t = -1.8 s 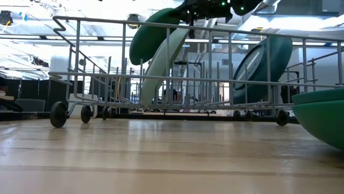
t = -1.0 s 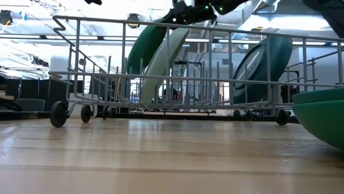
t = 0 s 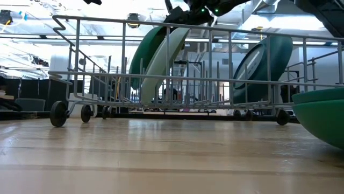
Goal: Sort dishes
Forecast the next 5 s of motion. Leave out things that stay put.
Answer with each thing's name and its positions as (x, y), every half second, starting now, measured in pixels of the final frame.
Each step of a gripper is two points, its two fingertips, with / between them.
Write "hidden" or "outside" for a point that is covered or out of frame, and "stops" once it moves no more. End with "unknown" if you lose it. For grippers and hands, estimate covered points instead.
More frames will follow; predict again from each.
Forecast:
green plate: (151, 57) (151, 57) (151, 61) (150, 65) (150, 64) (149, 63) (149, 63) (149, 61) (149, 61) (150, 65) (150, 70)
robot's right gripper: (150, 34)/(150, 34) (152, 35)/(152, 35) (151, 36)/(150, 35) (148, 40)/(147, 38) (148, 42)/(147, 39) (148, 40)/(146, 33) (149, 41)/(148, 34) (150, 42)/(150, 40) (152, 43)/(152, 43) (153, 44)/(153, 43) (150, 54)/(150, 54)

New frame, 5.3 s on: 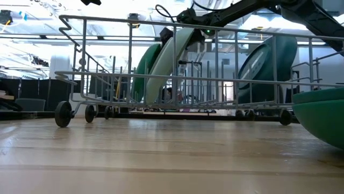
grey wire dish rack: (203, 73) (205, 72) (205, 72) (205, 72) (205, 72) (205, 72) (205, 72) (202, 72) (194, 74) stops
pale green plate: (168, 66) (170, 65) (170, 65) (170, 65) (170, 65) (170, 65) (170, 65) (167, 65) (160, 67) stops
dark teal dish: (267, 70) (268, 70) (269, 70) (269, 70) (269, 70) (269, 70) (269, 70) (266, 70) (259, 71) stops
robot's left gripper: (96, 0)/(100, 4) (96, 0)/(100, 4) (96, 1)/(100, 6) (96, 2)/(99, 6) (97, 11)/(99, 14) outside (100, 18)/(102, 14) (79, 42)/(83, 43) (74, 49)/(78, 51) (77, 46)/(79, 48) (86, 45)/(87, 46)
robot's right gripper: (149, 58)/(149, 57) (151, 57)/(151, 50) (158, 64)/(157, 57) (170, 70)/(168, 63) (207, 48)/(212, 49) (219, 21)/(219, 28) outside/(225, 8) outside/(226, 7) outside/(220, 4) outside/(218, 5) outside/(214, 9)

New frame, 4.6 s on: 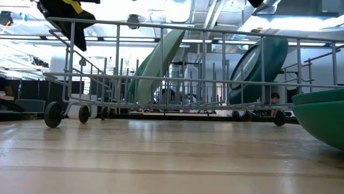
robot's left gripper: (81, 46)/(82, 47) (90, 37)/(90, 38) outside outside (90, 27)/(83, 23) (80, 36)/(77, 36) (75, 38)/(72, 38) (68, 30)/(63, 29) (68, 28)/(64, 26) (87, 19)/(75, 14) outside
robot's right gripper: outside/(217, 5) outside/(214, 6) outside/(213, 5) outside/(215, 8) outside outside outside outside/(248, 10) outside/(331, 26) outside outside

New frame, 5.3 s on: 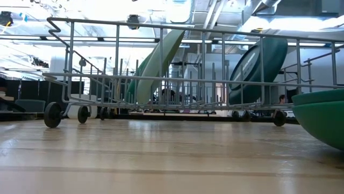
dark green bowl: (329, 105) (332, 106) (333, 106) (334, 107) (335, 107) (335, 107) (335, 107) (337, 107) (339, 107) (341, 107) (342, 107)
green shallow bowl: (329, 122) (332, 122) (333, 122) (334, 121) (335, 121) (335, 121) (335, 121) (337, 120) (339, 119) (341, 117) (342, 116)

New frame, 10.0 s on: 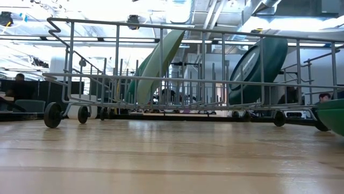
dark green bowl: (336, 107) (331, 101) (325, 46) hidden hidden hidden hidden (253, 3) hidden hidden hidden

